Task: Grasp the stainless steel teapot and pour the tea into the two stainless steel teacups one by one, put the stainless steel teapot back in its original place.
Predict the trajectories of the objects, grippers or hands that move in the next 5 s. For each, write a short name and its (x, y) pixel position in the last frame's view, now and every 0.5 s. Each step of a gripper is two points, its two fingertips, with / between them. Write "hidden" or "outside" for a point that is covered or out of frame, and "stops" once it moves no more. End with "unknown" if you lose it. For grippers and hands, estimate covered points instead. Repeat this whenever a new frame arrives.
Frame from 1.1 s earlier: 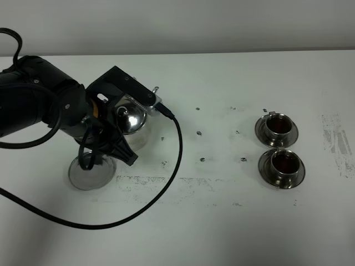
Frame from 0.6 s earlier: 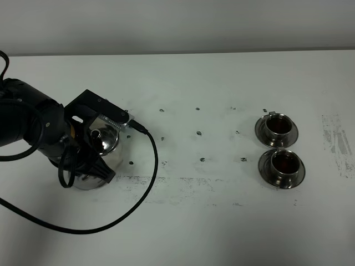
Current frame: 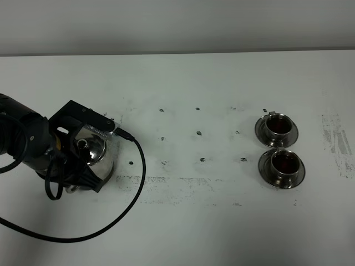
black robot gripper: (70, 175)/(77, 178) (70, 170)/(77, 174) (71, 172)/(78, 176) (71, 174)/(78, 178) (72, 175)/(79, 179) (72, 175)/(79, 180) (69, 174)/(81, 180) (62, 170)/(78, 178) (49, 166)/(68, 177) outside outside

